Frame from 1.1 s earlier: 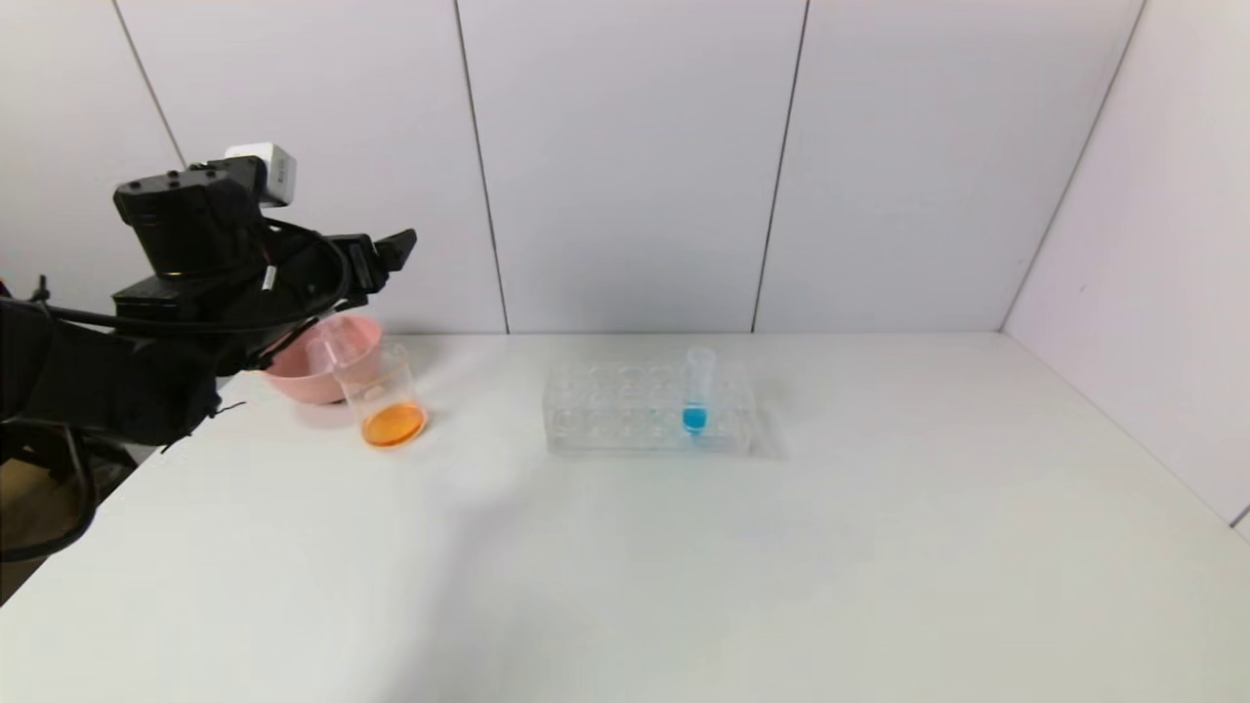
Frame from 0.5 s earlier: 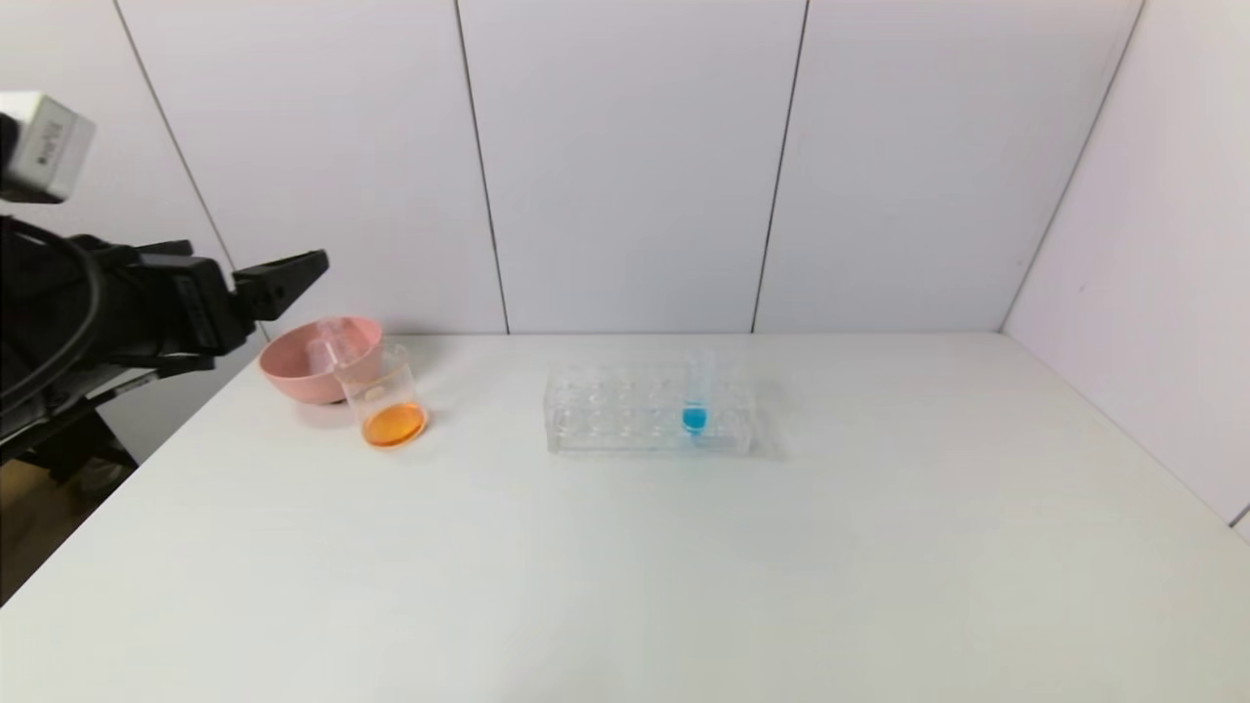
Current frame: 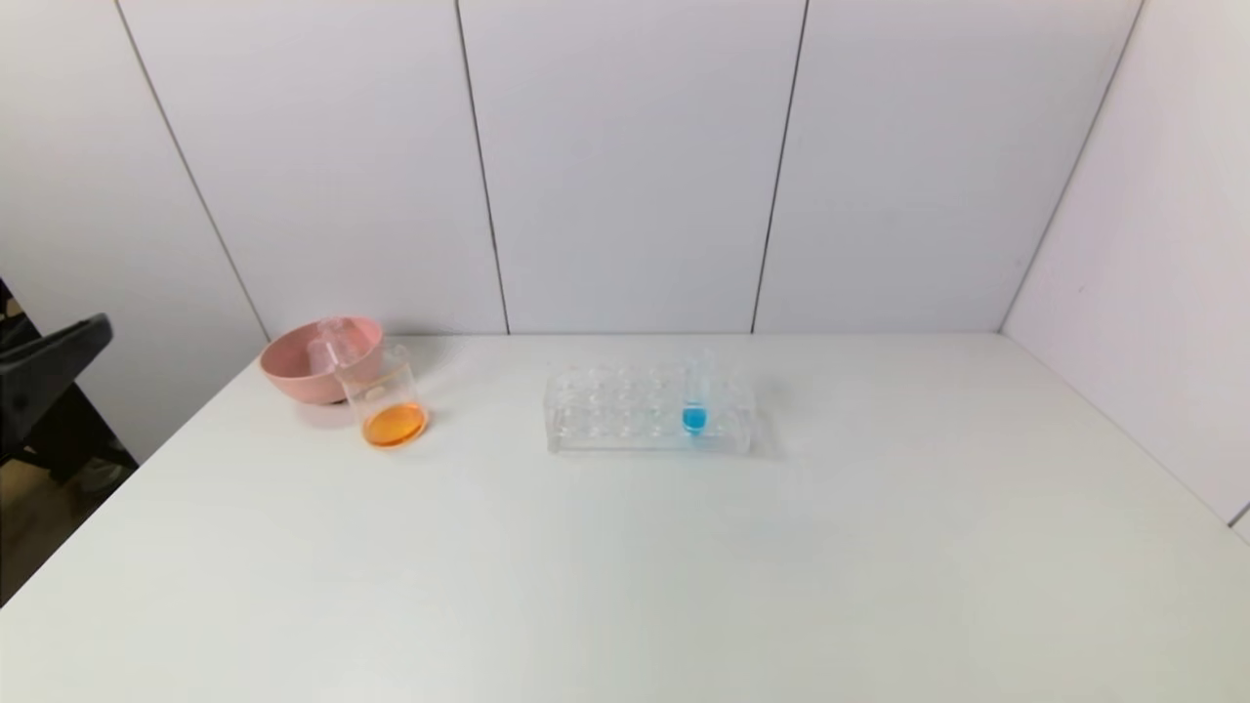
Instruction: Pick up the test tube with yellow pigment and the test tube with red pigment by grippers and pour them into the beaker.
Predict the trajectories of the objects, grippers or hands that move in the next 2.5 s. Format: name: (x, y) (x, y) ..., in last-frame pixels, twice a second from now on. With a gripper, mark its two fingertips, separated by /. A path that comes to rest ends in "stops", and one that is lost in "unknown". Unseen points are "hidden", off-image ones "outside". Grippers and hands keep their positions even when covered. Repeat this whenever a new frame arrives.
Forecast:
robot's left gripper: outside/(96, 315) outside outside outside stops

